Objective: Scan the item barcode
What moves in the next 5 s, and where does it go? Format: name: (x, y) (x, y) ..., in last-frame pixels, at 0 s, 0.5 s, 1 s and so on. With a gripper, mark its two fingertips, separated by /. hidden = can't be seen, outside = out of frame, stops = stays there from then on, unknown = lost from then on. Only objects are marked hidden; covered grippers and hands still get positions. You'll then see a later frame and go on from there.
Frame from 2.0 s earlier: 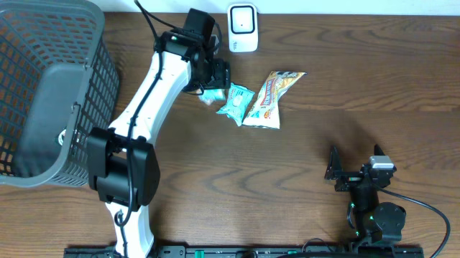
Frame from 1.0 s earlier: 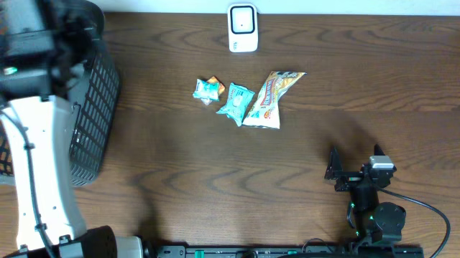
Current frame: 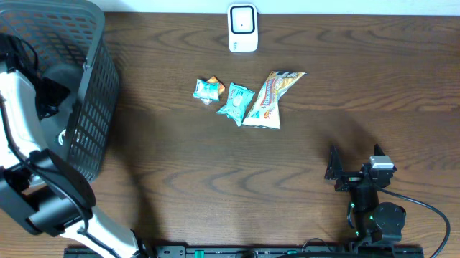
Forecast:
robot's left gripper: (32, 132)/(57, 103) (52, 144)/(77, 120) (58, 149)/(83, 125) (59, 149)/(82, 124) (66, 146)/(84, 125) (66, 146)/(85, 125) (67, 148)/(86, 129) (27, 112)/(48, 87) (36, 127)/(62, 98) (56, 141)/(81, 115) (63, 145)/(86, 120)

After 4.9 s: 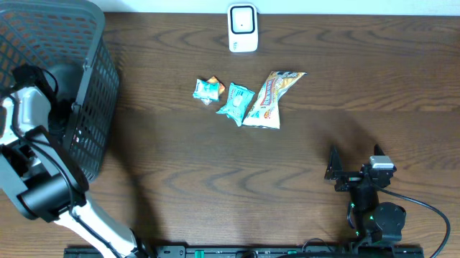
small dark packet with white ring: hidden hidden hidden hidden hidden (201, 107) (201, 112) (201, 119) stops
robot's left gripper: (62, 145)/(85, 120) (67, 140)/(82, 125) (57, 132)/(72, 116) (27, 88)/(41, 65) (94, 62)/(115, 47) (184, 86)/(206, 83) (193, 112)/(218, 111) (183, 114)/(215, 112) (156, 128)/(193, 123) stops

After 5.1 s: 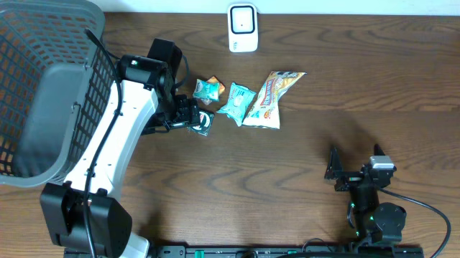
large yellow and white snack bag: (271, 100) (271, 100) (271, 100) (271, 100) (271, 100) (274, 101) (288, 106) (285, 105) (285, 106) (286, 113) (285, 115)
robot's right gripper: (334, 145)/(373, 145) (321, 149)/(340, 144) (380, 146)/(402, 127) (311, 45)/(347, 38) (248, 65)/(280, 54) (266, 89)/(266, 89) (303, 100)/(303, 100) (296, 93)/(296, 93) (289, 106)/(289, 106) (287, 103)/(287, 103) (273, 139)/(273, 139)

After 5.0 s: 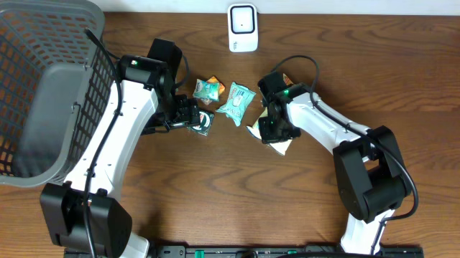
large yellow and white snack bag: (285, 115) (285, 115) (285, 115) (286, 114) (287, 113) (286, 111) (283, 98) (278, 92) (291, 97) (298, 100) (298, 100)
robot's right gripper: (273, 139)/(273, 139) (279, 93)/(279, 93) (285, 100)/(287, 99) (292, 97)/(298, 97) (250, 111)/(284, 108) (263, 122)/(281, 119) (275, 112)/(275, 112) (279, 91)/(279, 91) (312, 104)/(319, 109) (317, 71)/(338, 77) (296, 77)/(320, 78)

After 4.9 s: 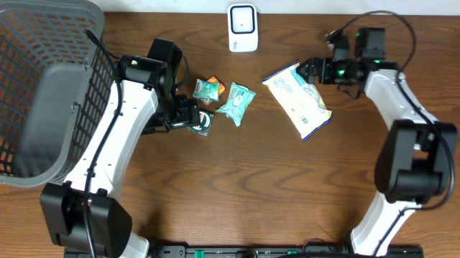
large yellow and white snack bag: (298, 100) (298, 100) (288, 101) (293, 102) (293, 101) (291, 84) (290, 62) (292, 48) (279, 50) (272, 56) (296, 70)
robot's right gripper: (298, 70)/(323, 70) (299, 87)/(310, 89) (295, 83)/(295, 83) (291, 86)/(315, 90) (287, 97)/(292, 97) (286, 76)/(286, 76) (284, 55)/(284, 55) (288, 33)/(288, 33) (268, 41)/(268, 41) (262, 45)/(263, 45) (280, 57)/(280, 57)

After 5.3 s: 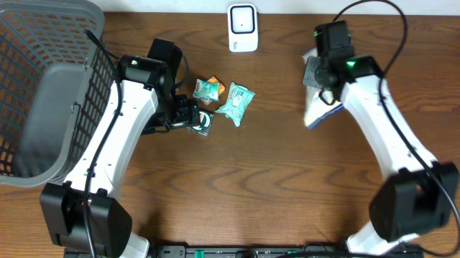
large yellow and white snack bag: (326, 87) (306, 96) (285, 101) (277, 102) (273, 87) (267, 61) (262, 36) (263, 28) (264, 21) (331, 38) (397, 59)
robot's right gripper: (323, 75)/(323, 75) (295, 98)/(312, 95) (255, 86)/(279, 81) (290, 84)/(317, 85) (273, 102)/(295, 104) (284, 105)/(285, 105) (266, 38)/(266, 38) (256, 0)/(257, 0) (255, 15)/(255, 15) (351, 19)/(352, 19) (394, 54)/(431, 61)

